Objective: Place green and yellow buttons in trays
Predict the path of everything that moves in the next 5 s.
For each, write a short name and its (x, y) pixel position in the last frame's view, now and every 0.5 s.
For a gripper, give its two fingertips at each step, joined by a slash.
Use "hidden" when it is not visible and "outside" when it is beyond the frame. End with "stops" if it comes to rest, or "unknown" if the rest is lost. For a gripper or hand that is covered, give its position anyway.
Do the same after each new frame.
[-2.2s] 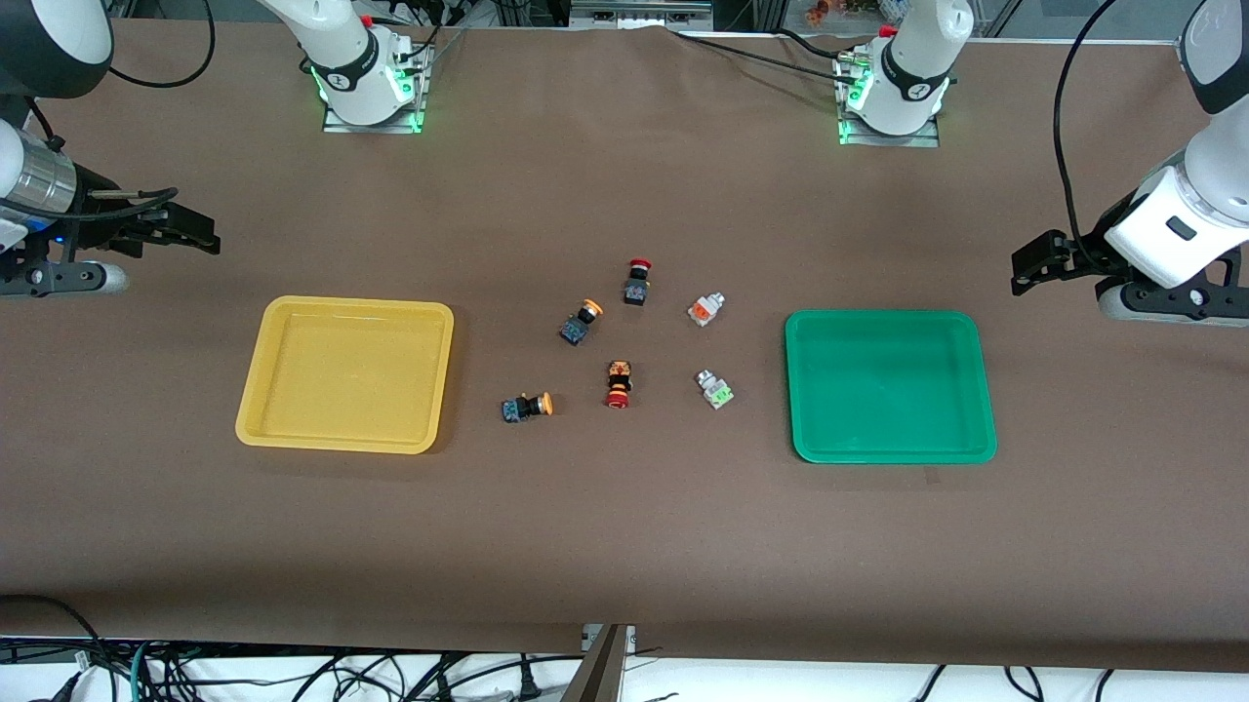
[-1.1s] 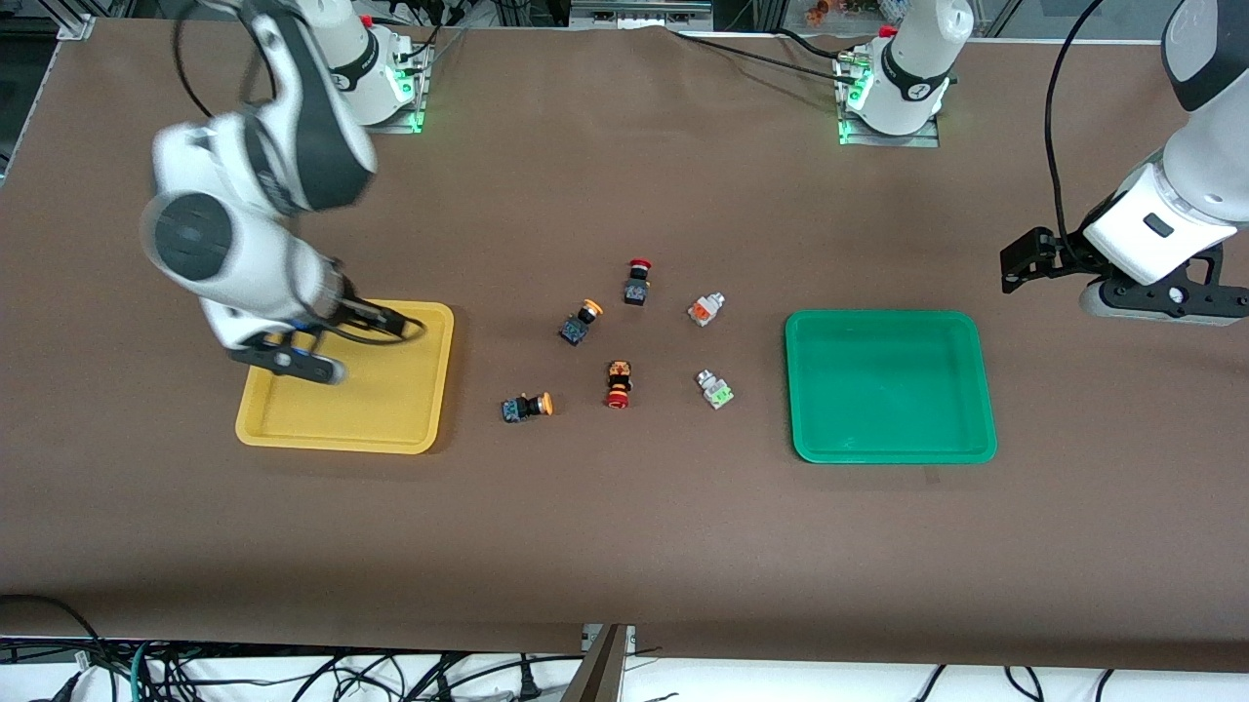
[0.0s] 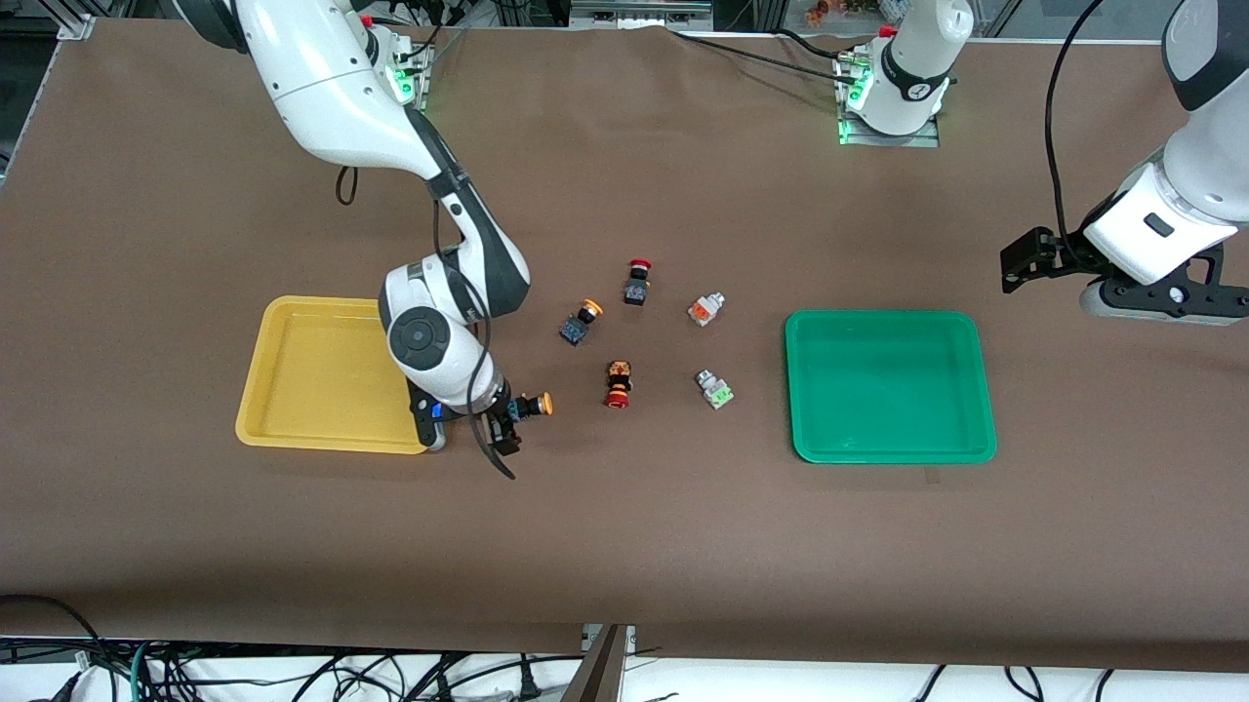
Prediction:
yellow-capped button: (527, 406) (527, 406) (527, 406) (450, 387) (382, 357) (380, 355) (383, 355) hidden (383, 355) stops
white and green button: (714, 388) (714, 388) (714, 388) (714, 388) (714, 388) (714, 388) (714, 388) (714, 388) hidden hidden (876, 372)
robot's left gripper: (1007, 286)/(1086, 292) (1007, 286)/(1086, 292) (1005, 285)/(1084, 292) (1002, 285)/(1081, 292) (956, 285)/(1031, 296) (821, 330)/(887, 322) (734, 405)/(782, 380) (697, 399)/(742, 378) (696, 396)/(724, 384) (715, 402)/(735, 393) (845, 381)/(869, 378)
robot's right gripper: (503, 392)/(515, 441) (514, 391)/(527, 436) (515, 405)/(524, 425) (434, 390)/(447, 411) (360, 355)/(380, 371) (357, 344)/(381, 356) (348, 336)/(398, 361) (484, 311)/(525, 346) (550, 303)/(590, 334) (557, 303)/(595, 332) (571, 314)/(584, 328)

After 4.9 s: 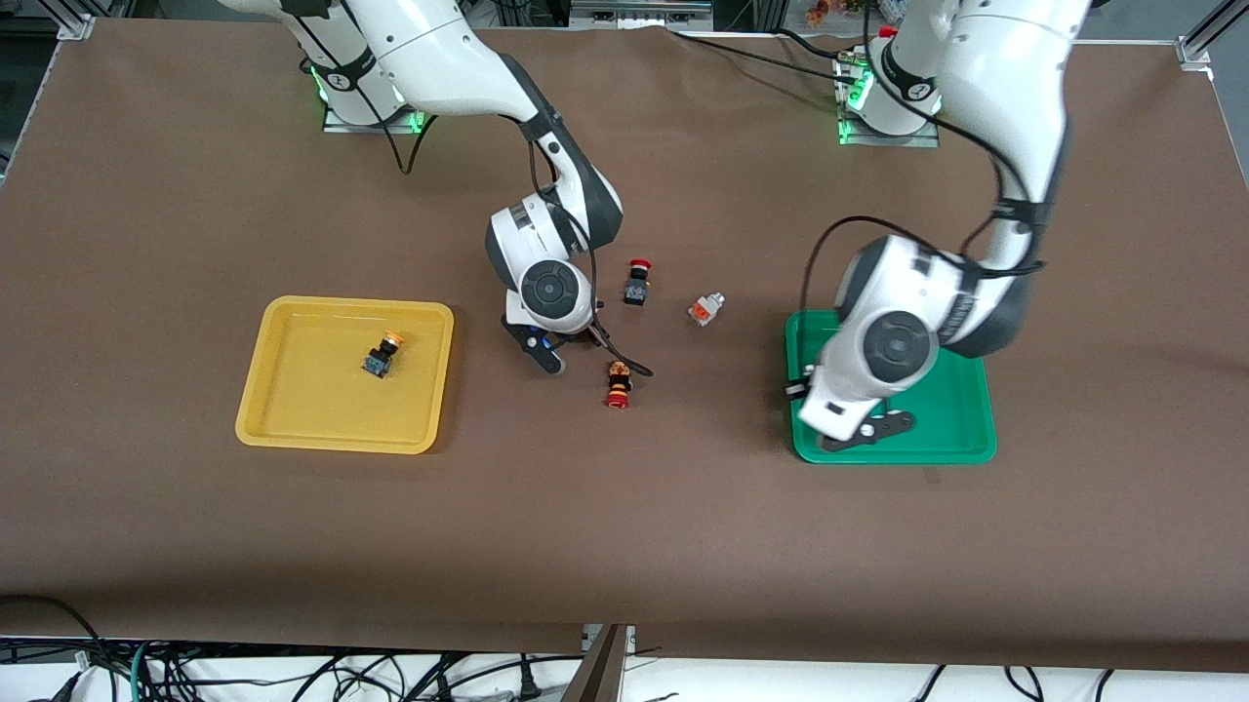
white and orange button: (706, 308) (706, 308) (706, 308) hidden hidden hidden hidden hidden hidden (911, 374) (911, 374)
robot's left gripper: (808, 388)/(832, 382) (860, 376)/(883, 377) (827, 369)/(878, 373) (709, 323)/(760, 307) (690, 323)/(731, 297) (683, 317)/(722, 294) (696, 320)/(726, 302) (804, 333)/(842, 320) (912, 364)/(950, 364) (899, 370)/(952, 372) (960, 334)/(1033, 338)
robot's right gripper: (574, 309)/(589, 325) (507, 351)/(517, 365) (359, 381)/(371, 394) (333, 356)/(347, 366) (301, 355)/(341, 380) (197, 337)/(255, 366) (80, 256)/(145, 276) (88, 256)/(156, 261) (117, 242)/(189, 241) (128, 253)/(201, 250) (120, 253)/(195, 250)

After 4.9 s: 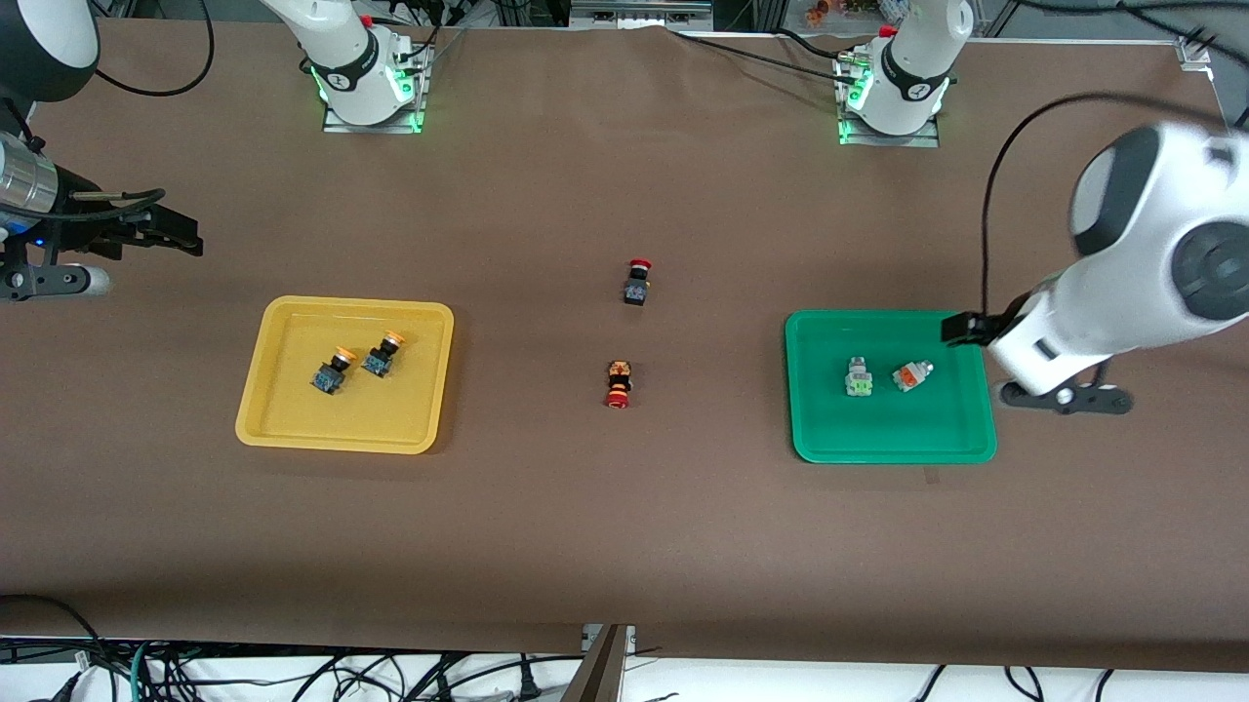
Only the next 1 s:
robot's left gripper: (950, 340)/(1021, 345) (995, 310)/(1075, 313) (991, 262)/(1067, 261)

